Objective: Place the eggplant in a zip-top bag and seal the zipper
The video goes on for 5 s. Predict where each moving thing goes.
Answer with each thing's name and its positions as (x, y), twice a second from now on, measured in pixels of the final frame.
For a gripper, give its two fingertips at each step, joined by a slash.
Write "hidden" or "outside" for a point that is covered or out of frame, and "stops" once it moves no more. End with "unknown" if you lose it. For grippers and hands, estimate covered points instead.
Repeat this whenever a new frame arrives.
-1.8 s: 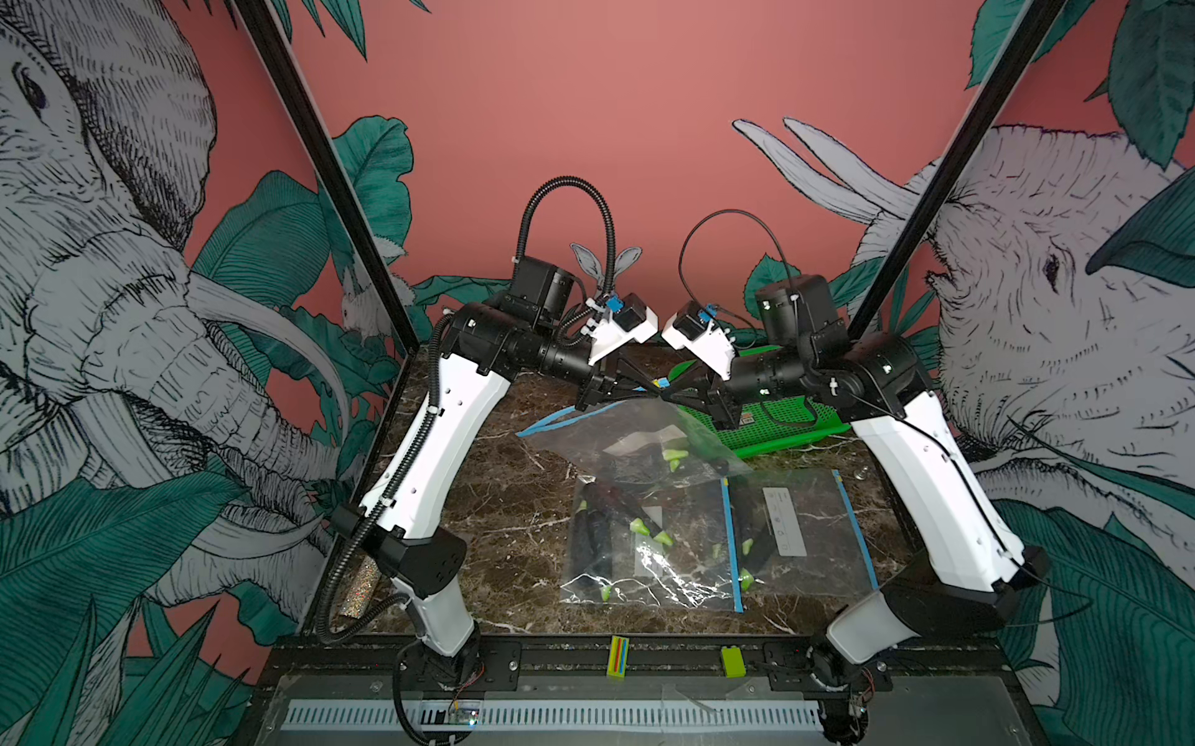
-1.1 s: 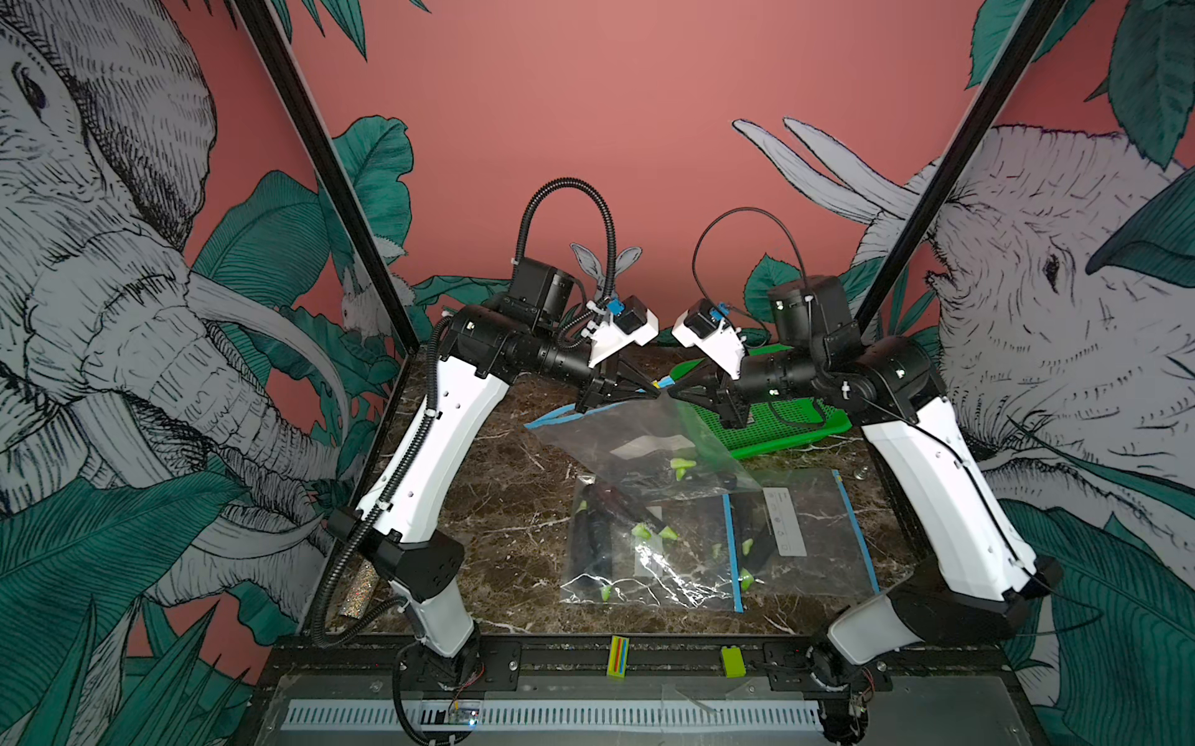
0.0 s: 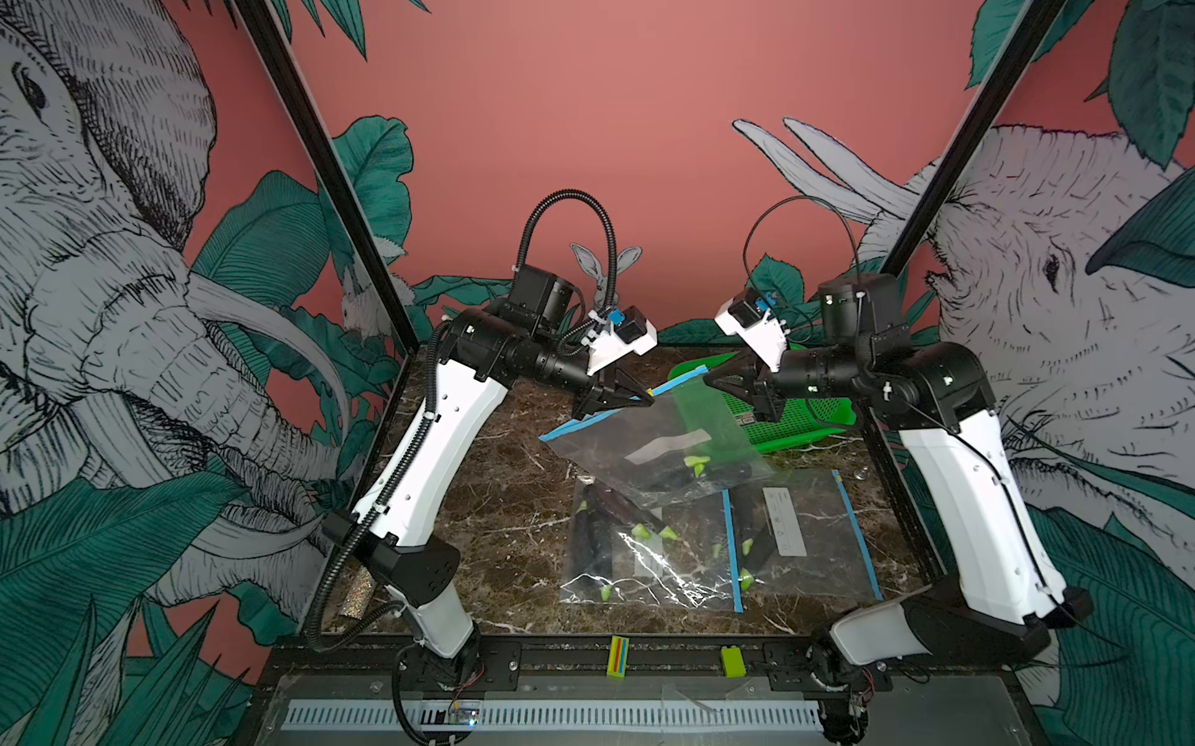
clear zip-top bag with eggplants: (655, 440) (644, 442) (632, 443) (626, 444) (629, 443) (633, 442) (646, 436) (658, 432) (668, 425) (679, 417) (685, 418)
robot's left gripper: (650, 399)/(650, 402) (629, 405)/(630, 408) (629, 401)/(629, 404) (629, 401)/(629, 403) (630, 399)/(630, 402) (630, 399)/(630, 401) (628, 399)/(629, 401) (623, 400)/(624, 402) (611, 402)/(612, 405) (602, 403)/(604, 407) (601, 404)/(602, 408)
robot's right gripper: (706, 378)/(706, 378) (723, 371)/(723, 371) (705, 383)/(712, 360) (673, 380)/(676, 357) (664, 382)/(664, 372) (667, 381)/(667, 381) (685, 379)/(685, 379) (703, 373)/(703, 373) (717, 366)/(718, 366) (735, 357)/(735, 357) (743, 355)/(743, 355)

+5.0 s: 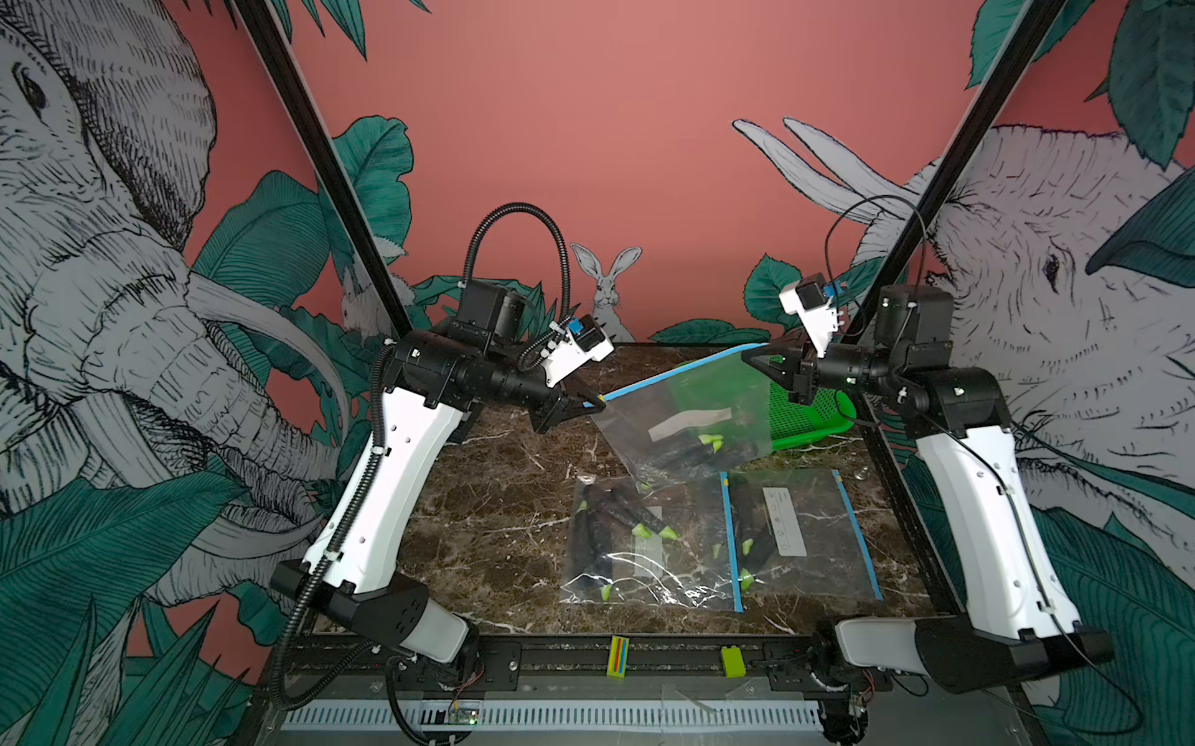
clear zip-top bag with eggplants: (685, 418) (678, 423) (631, 448) (668, 455) (648, 446) (667, 435) (646, 431) (648, 414) (597, 379) (549, 388) (579, 422)
robot's left gripper: (601, 404)/(602, 408) (600, 404)/(601, 406) (606, 381)/(607, 384) (610, 378)/(611, 380) (610, 378)/(612, 380) (611, 378)/(612, 380) (611, 378)/(612, 380) (582, 346)/(605, 377) (440, 346)/(501, 362) (424, 357)/(487, 366) (452, 368)/(507, 376)
robot's right gripper: (743, 355)/(743, 355) (738, 361)/(744, 351) (683, 392)/(691, 366) (656, 413)/(665, 388) (667, 396)/(679, 369) (659, 399)/(666, 385) (656, 403)/(656, 403) (647, 382)/(647, 382) (590, 345)/(590, 344) (540, 346)/(540, 346) (599, 379)/(599, 379)

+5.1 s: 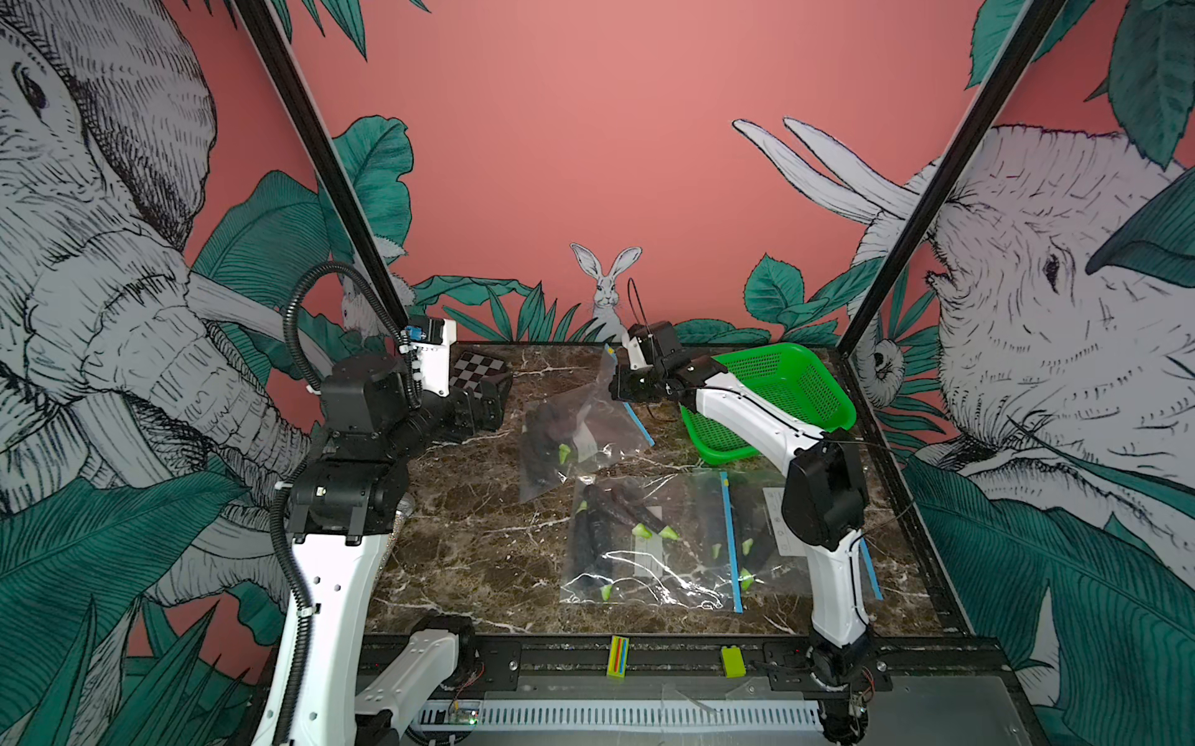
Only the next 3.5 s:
robot's left gripper: (457, 369)/(511, 377) (476, 396)/(523, 399) (453, 410)/(503, 408) (443, 440)/(492, 436) (455, 446)/(500, 446) stops
robot's right gripper: (609, 388)/(609, 388) (645, 370)/(666, 372) (746, 387)/(790, 393) (777, 445)/(824, 451) (781, 441)/(827, 446) (769, 448)/(813, 450) stops

